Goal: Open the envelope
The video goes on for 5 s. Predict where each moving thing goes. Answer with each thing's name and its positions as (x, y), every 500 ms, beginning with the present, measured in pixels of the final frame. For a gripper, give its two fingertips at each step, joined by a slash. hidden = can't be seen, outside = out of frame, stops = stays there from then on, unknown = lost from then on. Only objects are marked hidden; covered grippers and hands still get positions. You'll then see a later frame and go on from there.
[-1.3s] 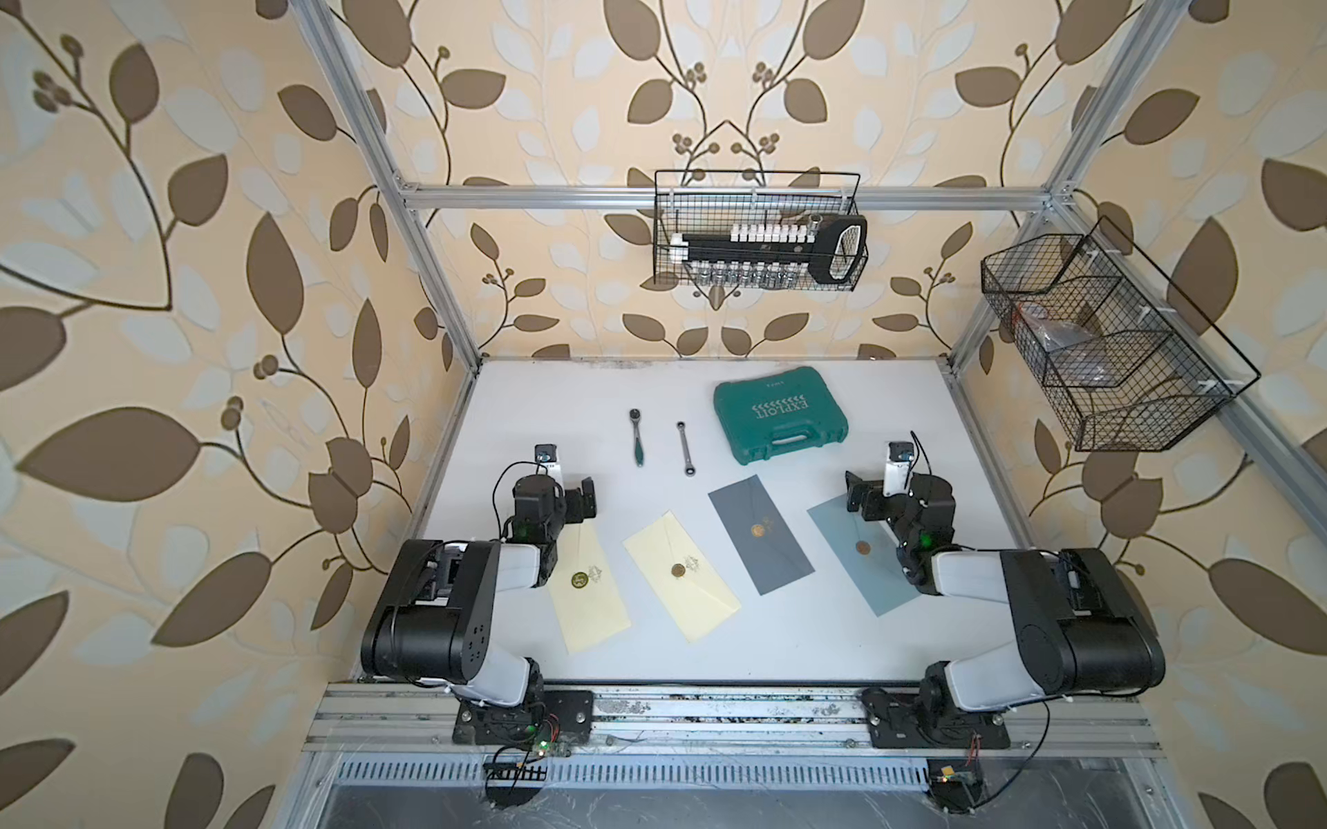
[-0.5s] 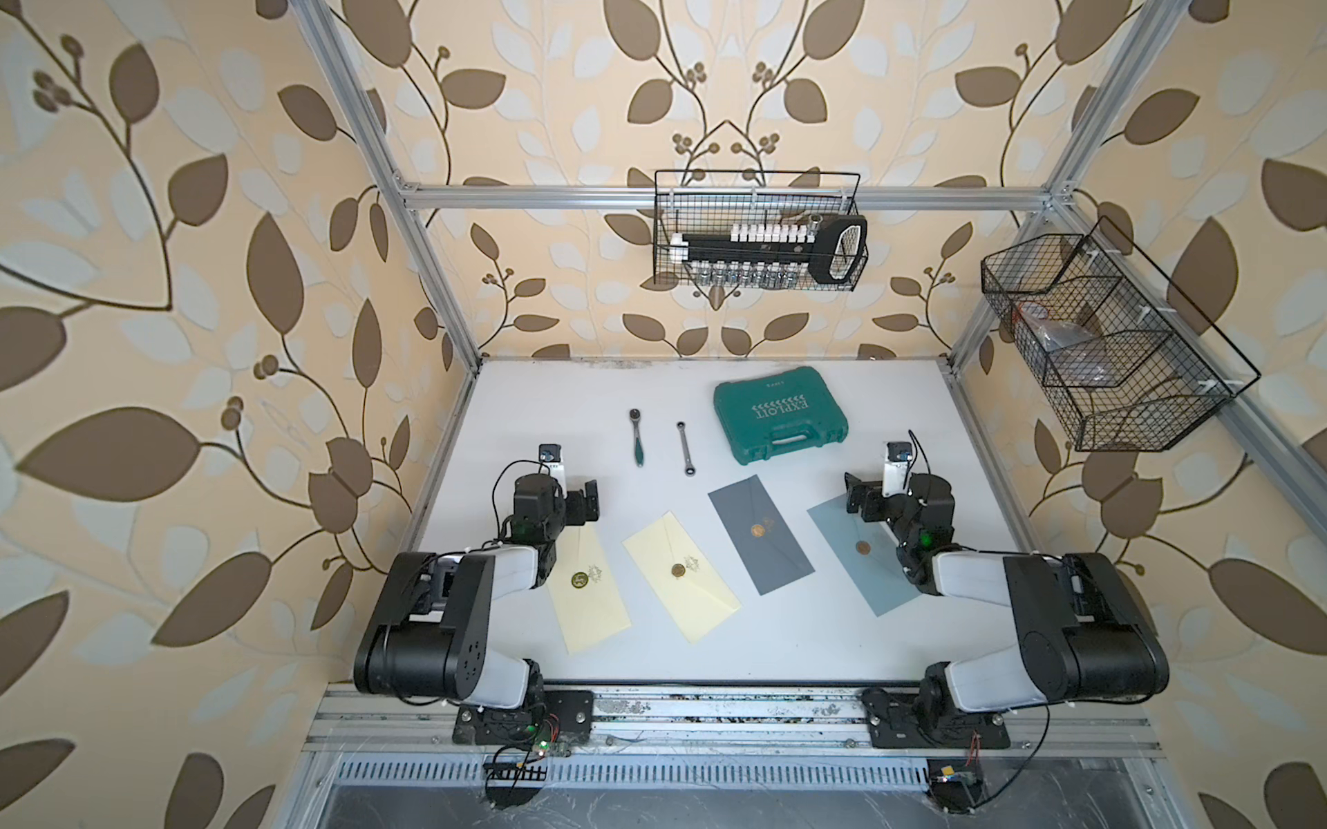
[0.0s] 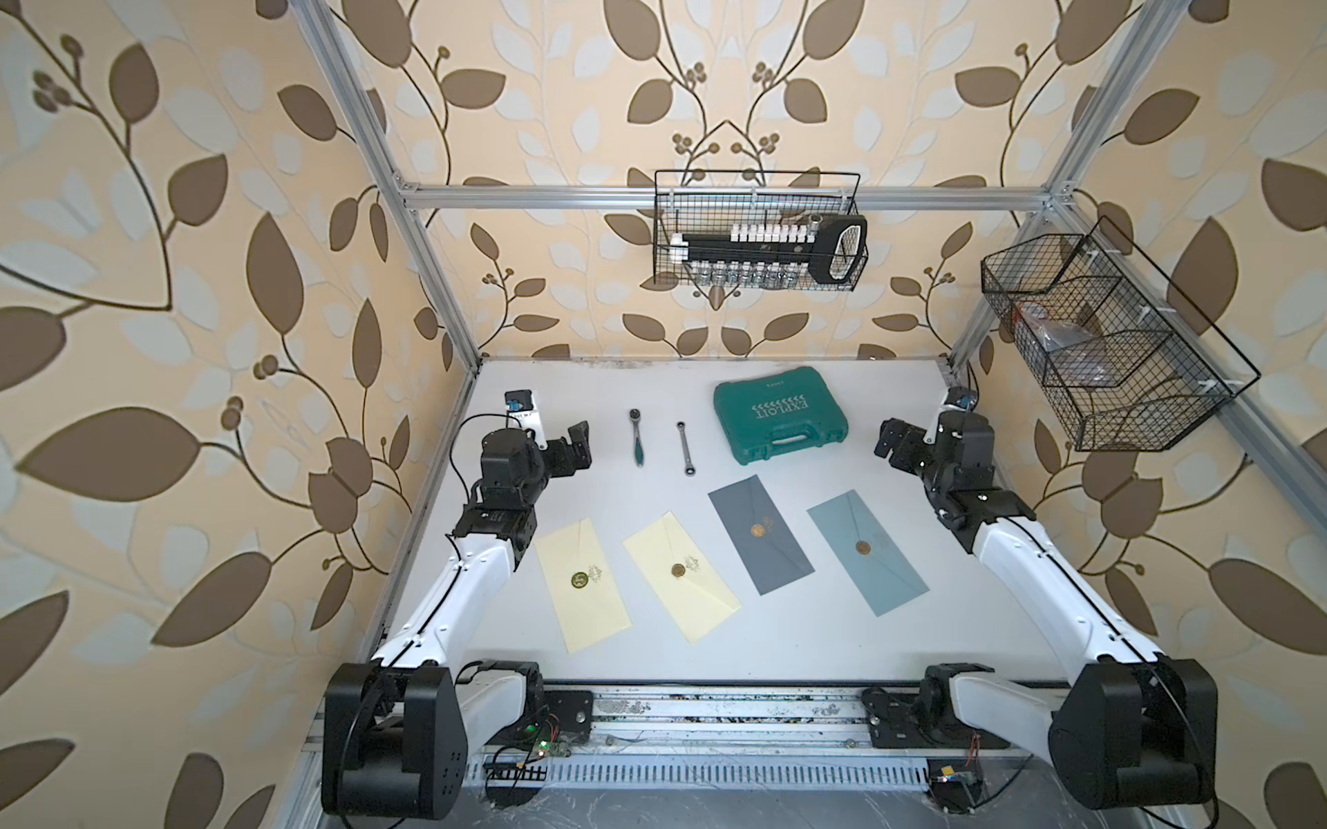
light blue envelope: (867, 551) (867, 551) (867, 551) (867, 551) (867, 551) (851, 548) (836, 545) stops
robot's left gripper: (534, 431)/(584, 425) (534, 471)/(571, 438) (682, 532)/(725, 523) (784, 548)/(834, 556) (772, 556)/(821, 566) (725, 557)/(775, 571) (749, 530)/(799, 540) (773, 542)/(821, 550) (735, 529)/(786, 536) (675, 557)/(726, 555) (678, 553)/(728, 550)
robot's right gripper: (884, 425)/(934, 443) (854, 486)/(894, 511) (835, 505)/(870, 531) (862, 512)/(901, 546) (868, 517)/(906, 552) (851, 523)/(883, 559) (829, 528)/(862, 562) (856, 520)/(891, 556) (829, 509)/(859, 537) (763, 527)/(795, 543) (745, 544)/(779, 557)

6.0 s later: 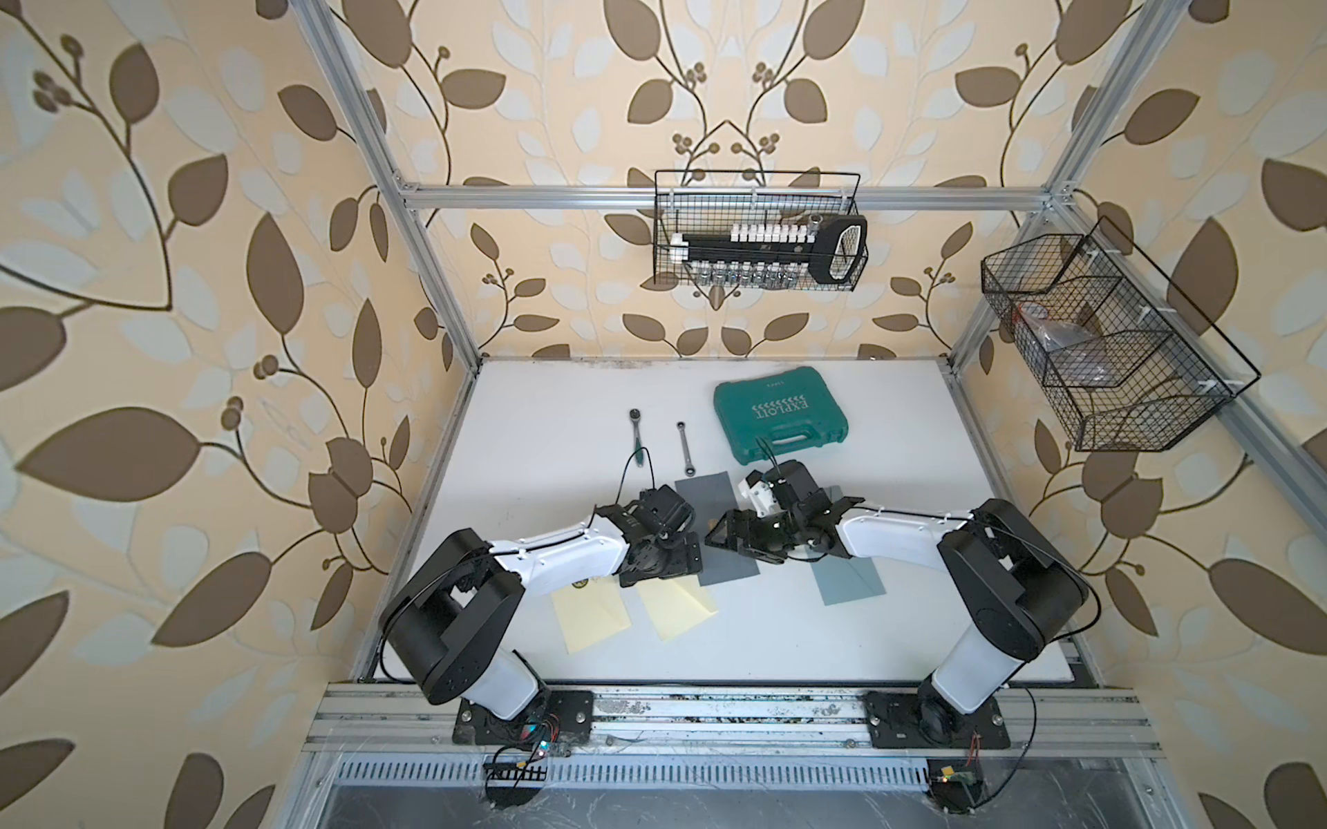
robot's left gripper: (645, 571)/(695, 561) (669, 559)/(716, 548) (665, 567)/(712, 554) (644, 563)/(689, 546) (639, 572)/(685, 557) (638, 570)/(685, 554) (637, 568)/(684, 553) (637, 564)/(684, 549) (680, 528)/(728, 518) (788, 539)/(838, 544) (790, 545)/(839, 549)
robot's right gripper: (708, 542)/(740, 552) (712, 540)/(745, 552) (713, 539)/(746, 551) (692, 537)/(724, 550) (691, 538)/(724, 550) (691, 540)/(724, 551) (694, 547)/(727, 557) (702, 551)/(737, 560) (810, 506)/(842, 528) (861, 510)/(885, 539) (846, 527)/(868, 557)

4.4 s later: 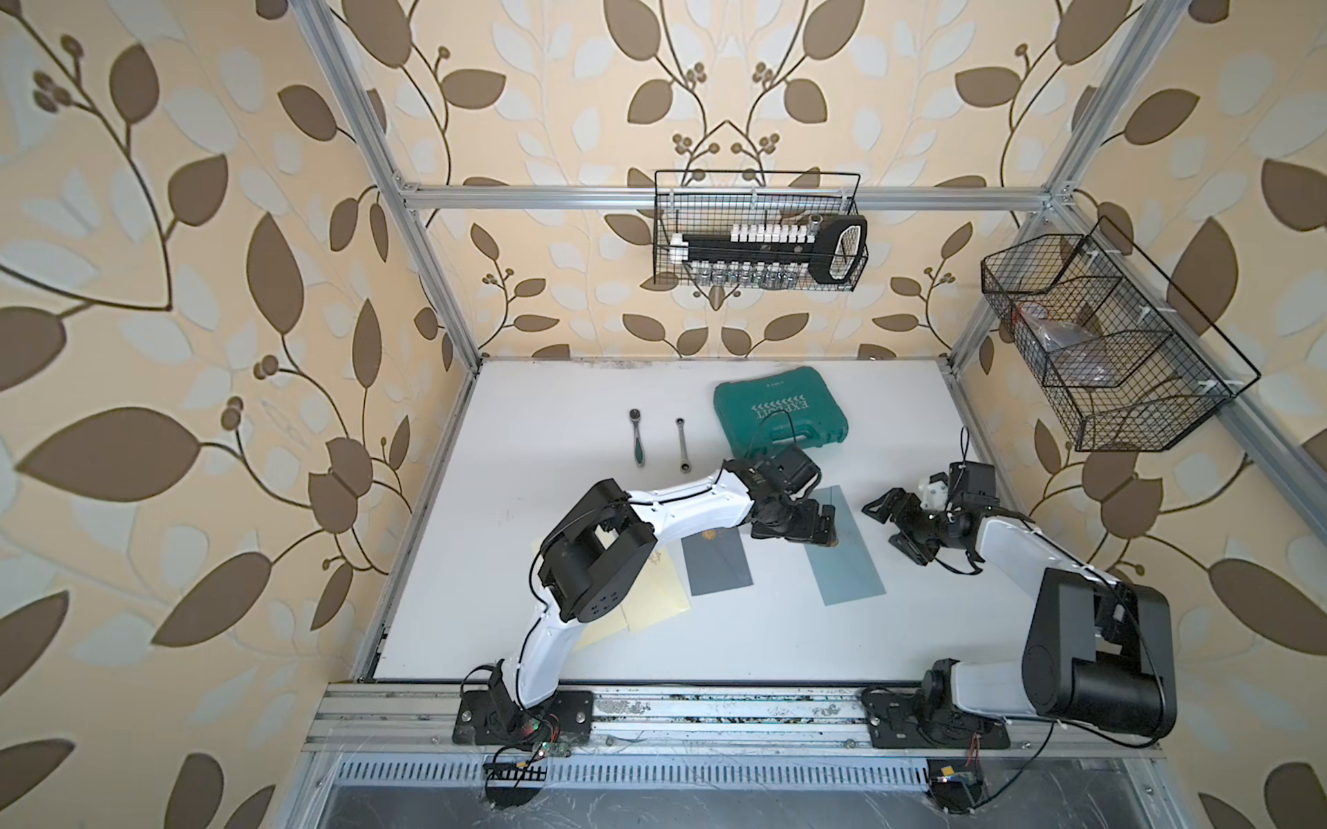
robot's left gripper: (784, 531)/(834, 536) (789, 545)/(838, 549) (791, 547)/(840, 550) (718, 529)/(768, 527) (604, 556)/(650, 533) (611, 561)/(646, 539) (615, 567)/(646, 546) (620, 569)/(640, 556) stops
robot's right gripper: (864, 509)/(888, 538) (850, 523)/(872, 553) (839, 534)/(860, 563) (799, 524)/(822, 540) (663, 556)/(687, 558) (652, 554)/(674, 556) stops

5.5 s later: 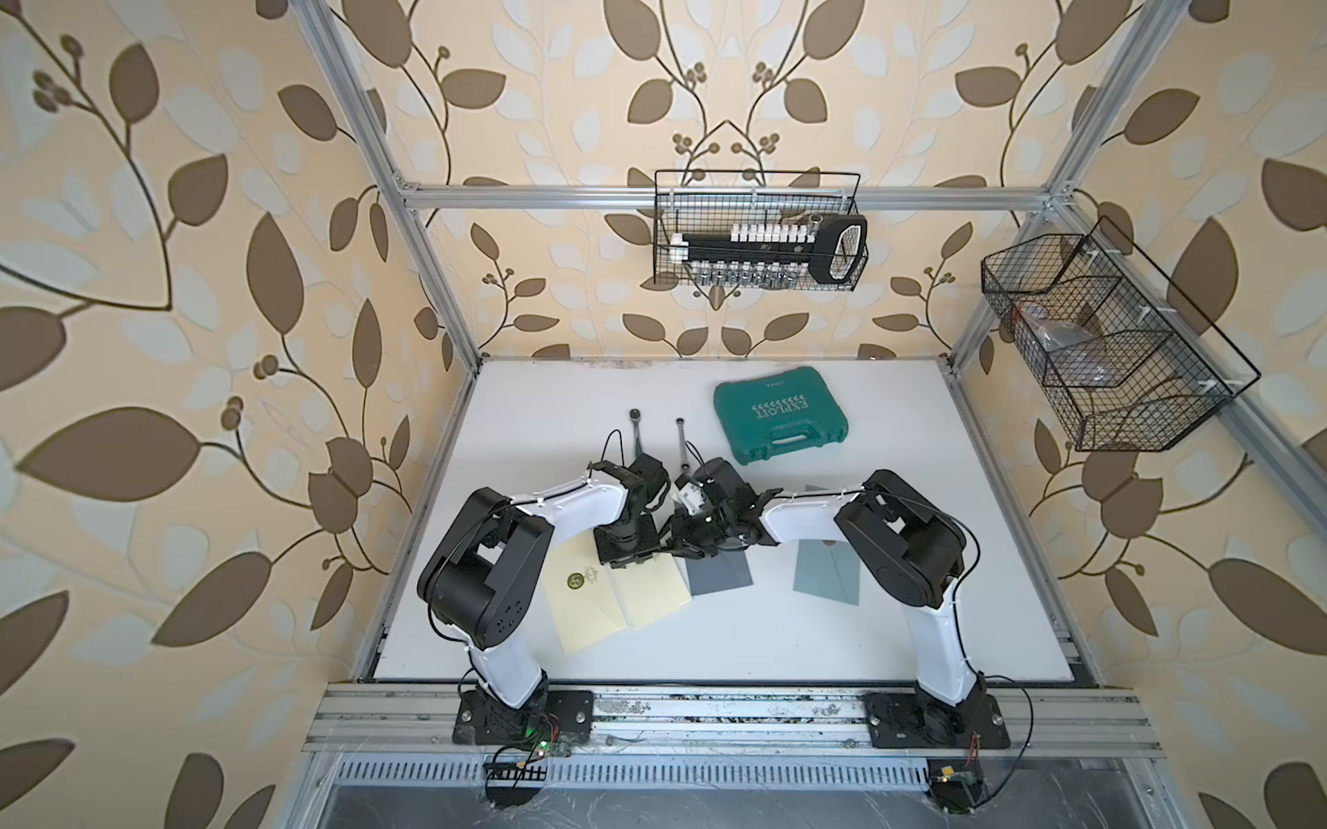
cream envelope with wax seal: (641, 562) (648, 564) (684, 530) (729, 487) (744, 478) (744, 482) (741, 485) (736, 491) (726, 499) stops
robot's left gripper: (625, 570)/(640, 566) (626, 568)/(645, 562) (619, 524)/(659, 508) (657, 478)/(701, 471) (712, 457)/(741, 452) (718, 451)/(735, 450) (720, 455)/(726, 455) (719, 466)/(720, 466) (720, 481)/(721, 481) stops
robot's right gripper: (650, 548)/(659, 552) (657, 557)/(658, 557) (696, 525)/(697, 525) (755, 478)/(755, 477) (767, 483)/(767, 482) (763, 484)/(763, 484) (762, 485)/(762, 485) (765, 485)/(778, 483) (792, 466)/(806, 475) (732, 482)/(759, 482) (732, 489)/(761, 490)

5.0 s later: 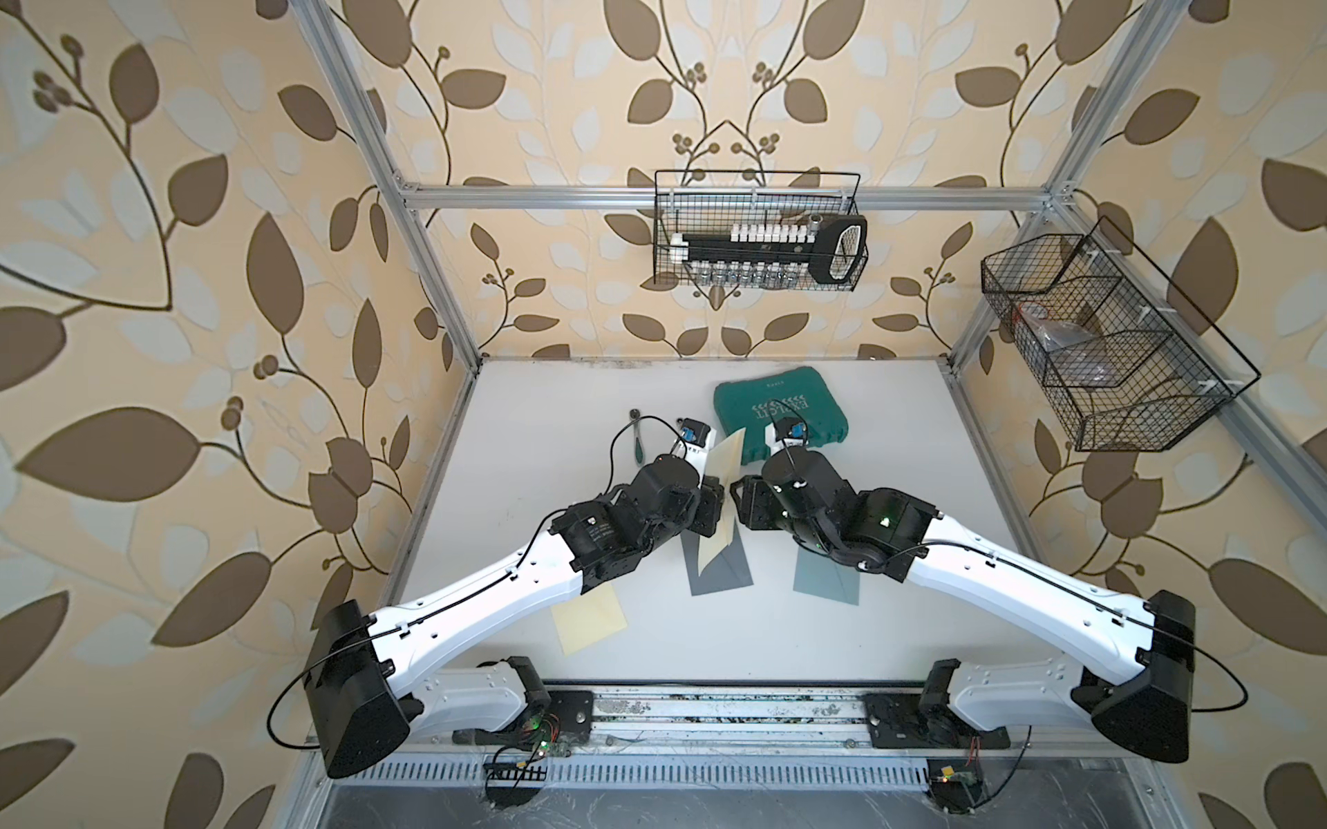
cream envelope with wax seal: (719, 499) (719, 502) (717, 504) (715, 500) (710, 495) (706, 488) (721, 483) (735, 478) (739, 480) (724, 493) (689, 507)
robot's left gripper: (716, 482)/(717, 483) (718, 487)/(719, 487) (717, 489)/(718, 490) (718, 486)/(719, 487) (689, 489)/(691, 489) (692, 463)/(693, 463) (707, 455)/(708, 455) (708, 454)/(708, 454) (701, 459)/(709, 457) (653, 479)/(694, 463) (596, 470)/(644, 452)
robot's right gripper: (732, 489)/(761, 490) (725, 478)/(754, 484) (730, 484)/(757, 490) (736, 485)/(759, 490) (747, 495)/(780, 494) (736, 526)/(765, 509) (762, 494)/(773, 490) (770, 491)/(771, 491) (774, 493)/(774, 493) (779, 498)/(779, 498) (737, 511)/(738, 511)

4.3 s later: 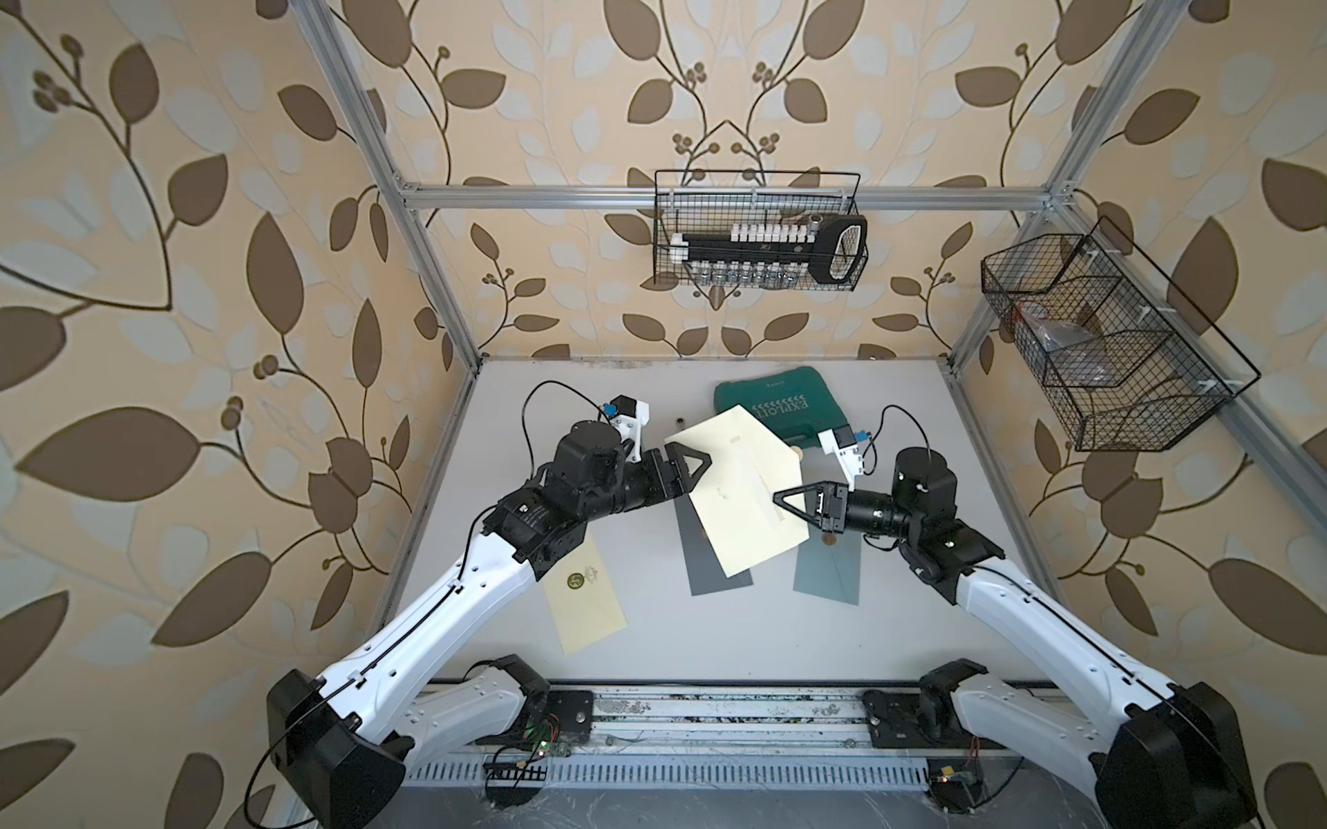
cream envelope with wax seal: (738, 487) (703, 502) (668, 516) (626, 504) (599, 485) (603, 477) stops
robot's left gripper: (675, 472)/(709, 460) (615, 474)/(662, 456) (578, 477)/(628, 458) (565, 488)/(616, 469) (560, 490)/(611, 470) (562, 491)/(613, 472) (563, 491)/(614, 472) (564, 493)/(615, 475) (572, 494)/(622, 476) (622, 502)/(671, 487) (651, 507)/(698, 493)
robot's right gripper: (775, 498)/(775, 498) (768, 504)/(769, 504) (686, 511)/(687, 511) (647, 500)/(648, 500) (626, 482)/(630, 482) (632, 472)/(633, 472) (638, 471)/(640, 471) (626, 463)/(640, 462) (668, 480)/(693, 478) (785, 509)/(830, 522) (835, 514)/(877, 541)

